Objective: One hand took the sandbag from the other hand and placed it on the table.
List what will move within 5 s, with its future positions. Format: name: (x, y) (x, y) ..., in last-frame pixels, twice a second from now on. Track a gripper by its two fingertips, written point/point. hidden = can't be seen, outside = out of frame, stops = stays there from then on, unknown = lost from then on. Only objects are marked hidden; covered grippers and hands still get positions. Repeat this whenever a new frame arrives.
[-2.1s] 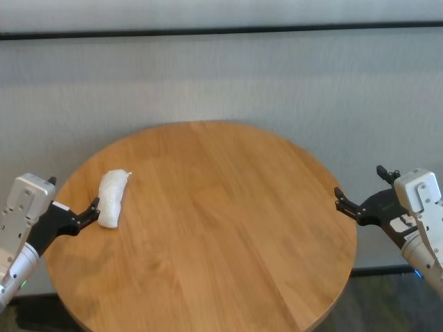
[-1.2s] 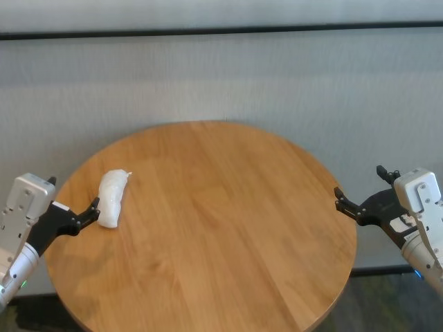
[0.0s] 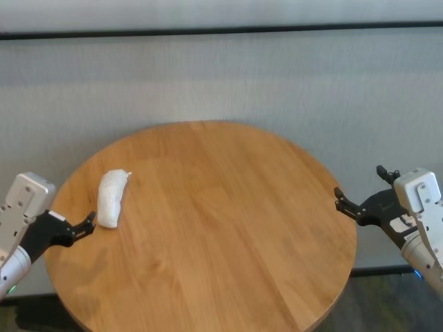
robot's left gripper: (52, 182)/(91, 203) (56, 188)/(94, 208) (60, 195)/(99, 209) (62, 195)/(102, 207) (69, 192)/(109, 203) (81, 191)/(119, 201) (88, 188)/(126, 198) (88, 186)/(126, 196) (89, 186)/(125, 196) (88, 189)/(125, 198) (86, 190)/(123, 200)

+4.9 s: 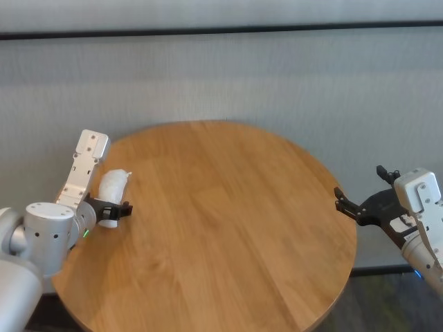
white sandbag: (111, 197) (111, 197) (111, 197) (110, 197) (110, 197) (111, 196) (111, 196) (111, 196) (111, 196) (116, 190) (121, 184)
robot's left gripper: (87, 190)/(123, 199) (86, 190)/(122, 200) (86, 190)/(122, 199) (89, 191)/(120, 199) (93, 192)/(115, 198) (96, 193)/(113, 197) (96, 193)/(112, 197) (97, 193)/(112, 197) (97, 191)/(112, 195) (100, 185)/(115, 190) (107, 178)/(121, 183)

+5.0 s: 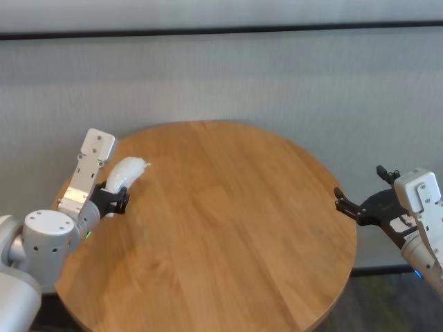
white sandbag: (121, 184) (128, 176) (140, 173) (155, 166) (167, 151) (184, 143) (203, 144) (215, 145) stops
robot's left gripper: (107, 178)/(121, 183) (115, 170)/(129, 177) (127, 167)/(142, 174) (143, 159)/(157, 167) (154, 145)/(169, 153) (170, 136)/(185, 145) (190, 135)/(204, 146) (201, 138)/(215, 150) stops

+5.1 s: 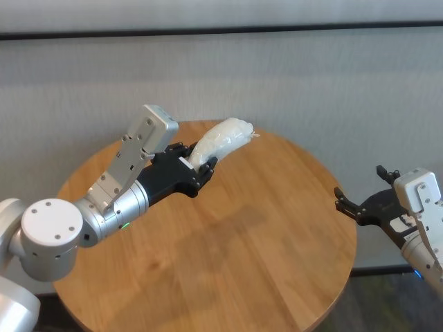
robot's right gripper: (334, 190)/(373, 170) (334, 189)/(373, 169) (329, 184)/(368, 162) (314, 176)/(353, 150) (306, 171)/(346, 144) (299, 173)/(338, 146) (282, 173)/(321, 145) (269, 165)/(309, 138) (254, 153)/(292, 133) (251, 152)/(284, 142) (249, 157)/(274, 157)

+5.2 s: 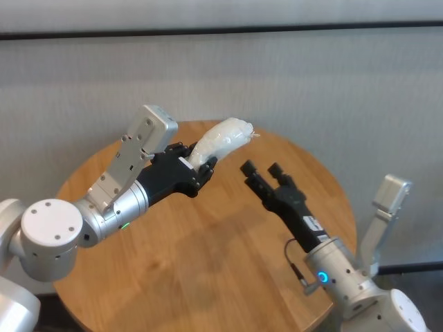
robot's right gripper: (241, 157)/(264, 160) (222, 147)/(242, 153) (218, 135)/(238, 143) (217, 131)/(237, 139) (212, 128)/(232, 137) (208, 130)/(229, 137) (208, 130)/(229, 137) (210, 130)/(228, 136) stops

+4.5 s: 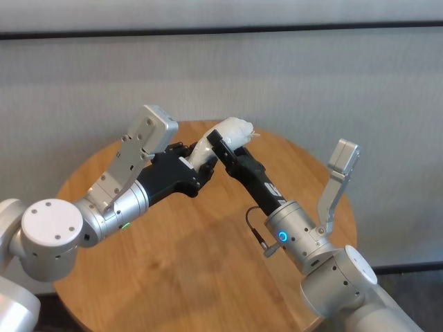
robot's left gripper: (200, 139)/(214, 151) (200, 139)/(214, 151) (199, 138)/(215, 152) (195, 134)/(219, 155) (190, 131)/(223, 159) (191, 131)/(225, 160) (195, 130)/(228, 158) (186, 134)/(218, 163) (170, 137)/(203, 166) (146, 127)/(182, 153) (125, 115)/(165, 133)

